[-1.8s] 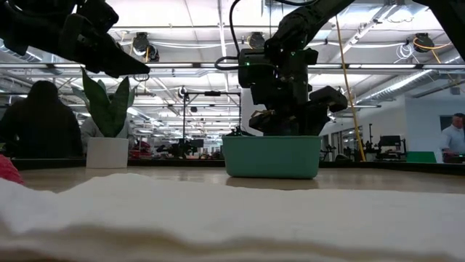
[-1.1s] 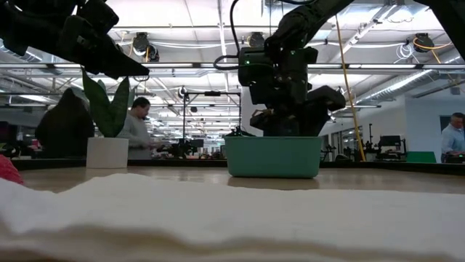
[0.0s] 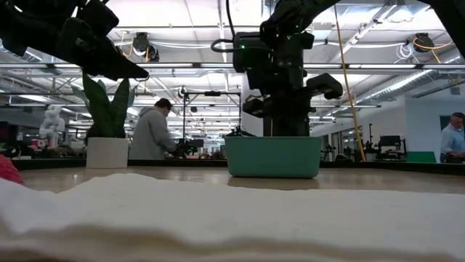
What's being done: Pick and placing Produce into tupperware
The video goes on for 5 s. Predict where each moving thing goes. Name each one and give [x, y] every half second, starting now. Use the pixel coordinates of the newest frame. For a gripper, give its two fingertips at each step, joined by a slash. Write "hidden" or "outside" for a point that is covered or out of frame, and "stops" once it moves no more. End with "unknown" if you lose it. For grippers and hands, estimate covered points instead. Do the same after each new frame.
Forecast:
robot's right gripper: [286, 141]/[285, 141] [286, 116]/[286, 116] [274, 78]/[274, 78] [272, 4]/[272, 4] outside outside outside [305, 4]/[305, 4] outside [331, 3]/[331, 3] [340, 18]/[340, 18]

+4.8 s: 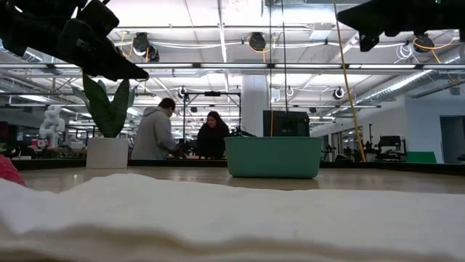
robot's left gripper: [149, 76]/[148, 75] [149, 76]/[149, 76] [149, 76]/[149, 76] [149, 76]/[148, 76] [148, 67]/[147, 67] [146, 9]/[145, 8] outside outside outside outside outside
robot's right gripper: [336, 15]/[336, 15] [343, 28]/[343, 28] [351, 35]/[351, 35] [353, 46]/[353, 46] [357, 42]/[357, 42] [357, 40]/[357, 40] [357, 41]/[357, 41] [357, 45]/[357, 45] stops

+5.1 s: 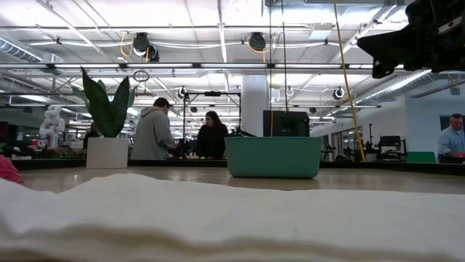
robot's left gripper: outside outside outside [27, 35]/[27, 35] [33, 28]/[31, 26] [59, 40]/outside [61, 61]/outside [47, 103]/outside [38, 131]/outside [28, 164]/outside [23, 188]/outside

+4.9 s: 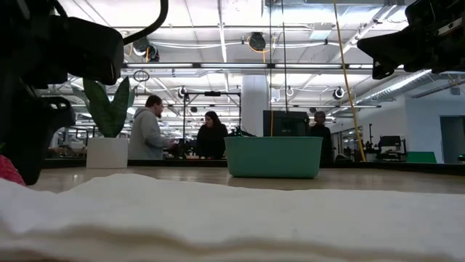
red strawberry: [1, 173] [1, 173] [1, 174] [8, 174] [3, 165] [22, 124] [70, 71] [92, 44] [111, 31] [127, 37] [147, 42]
robot's left gripper: [25, 184]/outside [18, 194]/outside [18, 212]/outside [12, 213]/outside [7, 193]/outside [34, 142]/[3, 131] [84, 89]/[62, 73] [107, 62]/[88, 45] [122, 45]/[111, 31] [135, 49]/[129, 39] [150, 53]/[146, 44]

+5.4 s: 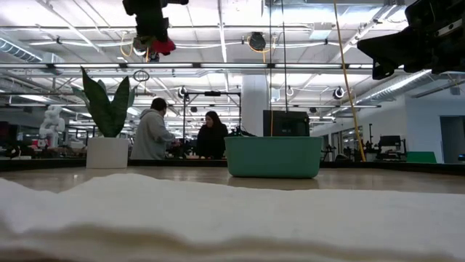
red strawberry: [162, 45] [193, 34] [226, 36] [240, 46] [255, 56] [256, 71] [254, 84] hidden hidden hidden hidden
teal plastic container: [273, 156] [273, 156] [273, 156] [273, 156] [273, 156] [273, 156] [273, 156] [273, 156] [273, 156] [268, 154] [263, 156]
robot's left gripper: [167, 53]/[165, 44] [196, 43]/[195, 33] [230, 44]/[230, 35] [250, 67]/[251, 59] [263, 63]/[264, 55] [262, 66]/[263, 59] [258, 94]/[259, 88] [259, 119]/[259, 113] [254, 141]/[255, 137] [248, 155]/[249, 152] [246, 158]/[246, 156]

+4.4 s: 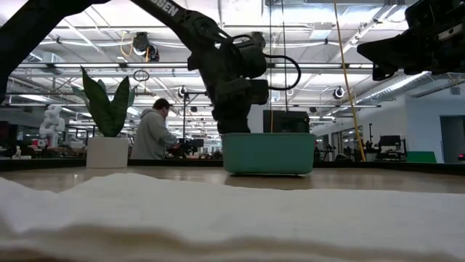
teal plastic container: [269, 154] [263, 156] [263, 156] [262, 156] stops
robot's left gripper: [249, 154]/[250, 150] [246, 158]/[246, 156] [245, 158]/[244, 156] [247, 156]/[246, 153] [245, 178]/[245, 175] [247, 177]/[247, 174] [246, 178]/[246, 174] [245, 176]/[246, 170] [245, 176]/[245, 171] [247, 177]/[247, 170] [252, 167]/[252, 159]

